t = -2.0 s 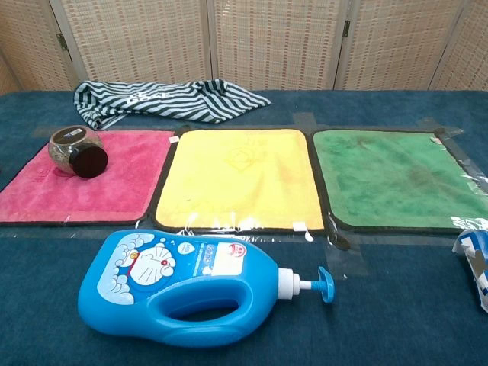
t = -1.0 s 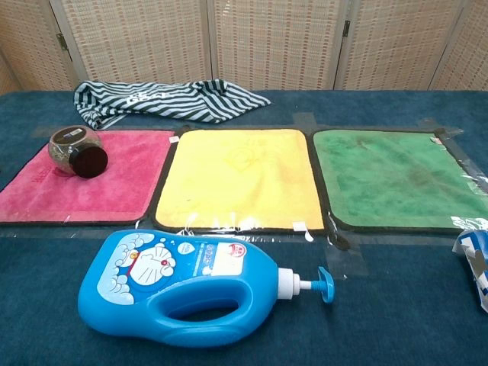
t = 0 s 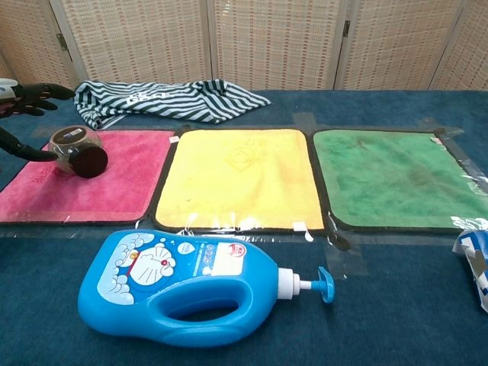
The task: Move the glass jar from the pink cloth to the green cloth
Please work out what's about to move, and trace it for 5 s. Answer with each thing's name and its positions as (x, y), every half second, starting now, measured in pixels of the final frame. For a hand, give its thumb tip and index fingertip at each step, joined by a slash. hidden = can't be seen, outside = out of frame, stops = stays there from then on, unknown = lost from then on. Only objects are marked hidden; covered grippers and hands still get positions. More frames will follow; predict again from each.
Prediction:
glass jar with black lid: (78, 152) (78, 152) (78, 152) (78, 152) (86, 152) (106, 153) (117, 155) (119, 156) (124, 156) (144, 154) (178, 150)
left robot hand: (56, 156)/(74, 95) (47, 155)/(58, 101) (50, 161)/(57, 113) (61, 166)/(65, 121) (75, 167)/(78, 122) (97, 166)/(103, 120) (98, 161)/(111, 108) (69, 152)/(96, 98) (82, 150)/(114, 99) (116, 149)/(147, 98) (151, 141)/(184, 89)

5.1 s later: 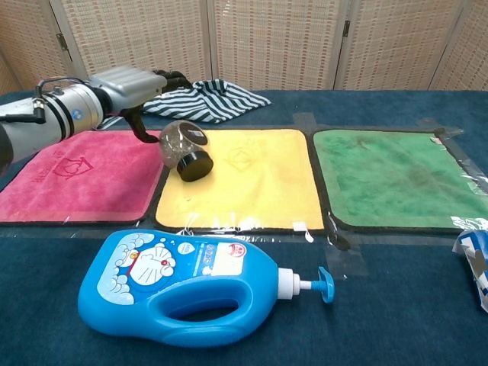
glass jar with black lid: (185, 149) (194, 147) (192, 148) (205, 147) (228, 145) (251, 147) stops
left robot hand: (158, 140)/(191, 87) (185, 134)/(221, 76) (130, 133)/(165, 81) (166, 141)/(200, 91) (212, 143)/(249, 91) (228, 128)/(264, 66) (137, 102)/(159, 34) (50, 100)/(70, 24) (14, 104)/(34, 20) (0, 111)/(13, 31) outside
right robot hand: outside outside outside outside outside outside outside (461, 131)/(385, 58) (307, 114)/(248, 87) (267, 125)/(228, 119) (254, 136)/(216, 138)

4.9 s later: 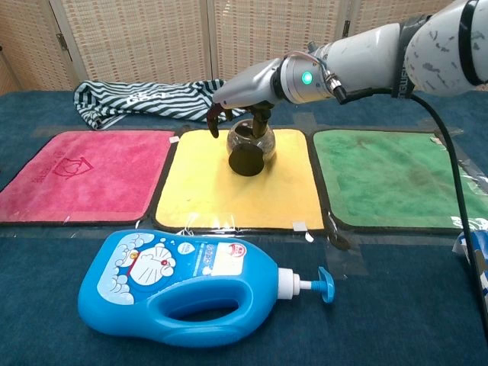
glass jar with black lid: (251, 147) (251, 147) (262, 147) (287, 149) (278, 153) (276, 152) (291, 155) (322, 159) (352, 164) (379, 169) (409, 169)
left robot hand: outside outside outside (0, 137)/(3, 57) (0, 137)/(10, 56) outside outside outside (0, 138)/(5, 56) (0, 140)/(18, 58) (9, 139)/(29, 62)
right robot hand: (255, 135)/(216, 136) (252, 140)/(218, 142) (268, 138)/(238, 141) (303, 136)/(269, 140) (294, 120)/(276, 131) (240, 141)/(226, 150) (294, 151)/(261, 156) (329, 152)/(294, 158) (359, 155)/(325, 162) (371, 159)/(354, 169) (405, 157)/(387, 169)

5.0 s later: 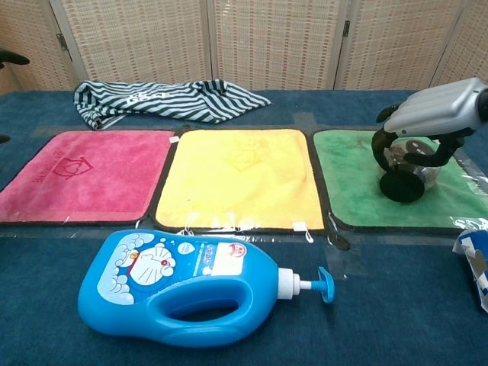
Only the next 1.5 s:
left robot hand: (9, 139)/(29, 62) (10, 128)/(28, 50) outside outside
right robot hand: (405, 157)/(387, 169) (404, 112)/(368, 111) outside outside

